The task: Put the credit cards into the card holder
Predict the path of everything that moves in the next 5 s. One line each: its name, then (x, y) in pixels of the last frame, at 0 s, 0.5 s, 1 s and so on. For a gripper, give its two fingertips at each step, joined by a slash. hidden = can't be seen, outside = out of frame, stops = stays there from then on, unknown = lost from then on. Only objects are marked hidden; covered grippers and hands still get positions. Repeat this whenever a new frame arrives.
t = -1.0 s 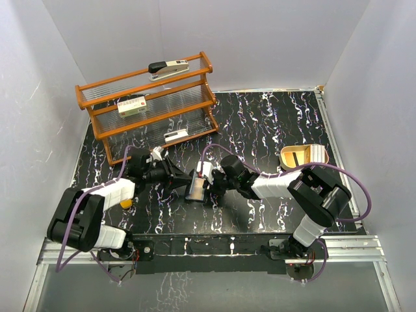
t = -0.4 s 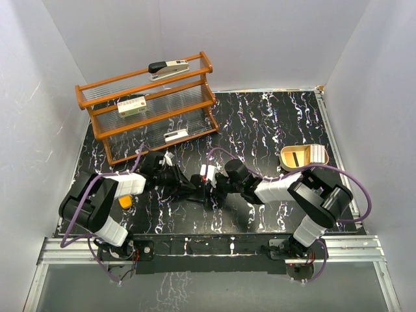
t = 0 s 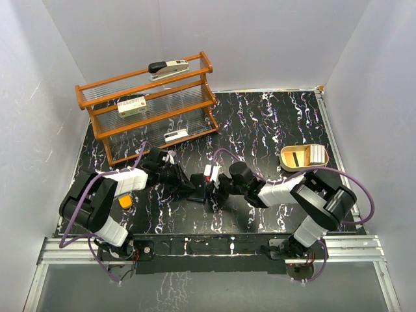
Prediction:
robot's right gripper: (207, 190)/(208, 187) (209, 194)/(212, 184) (208, 177)/(216, 173) (205, 183)/(213, 183) (207, 186)/(213, 187) (207, 186)/(213, 186) (205, 185)/(211, 186) (208, 184)/(214, 185) (207, 187)/(211, 187) stops

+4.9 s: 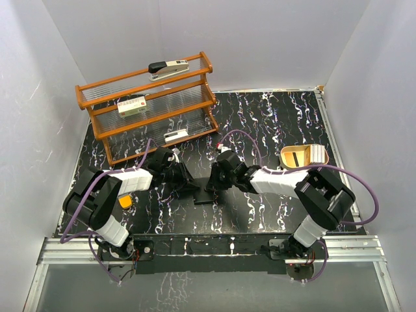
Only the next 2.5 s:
robot's left gripper: (197, 188)/(199, 186) (197, 188)/(199, 186) (195, 187)/(200, 184) (180, 167)/(198, 160) (166, 145)/(186, 142) (160, 153)/(180, 151)
robot's right gripper: (207, 187)/(209, 187) (207, 187)/(208, 187) (206, 184)/(208, 184) (212, 166)/(227, 163) (224, 140)/(250, 138) (226, 151)/(251, 150)

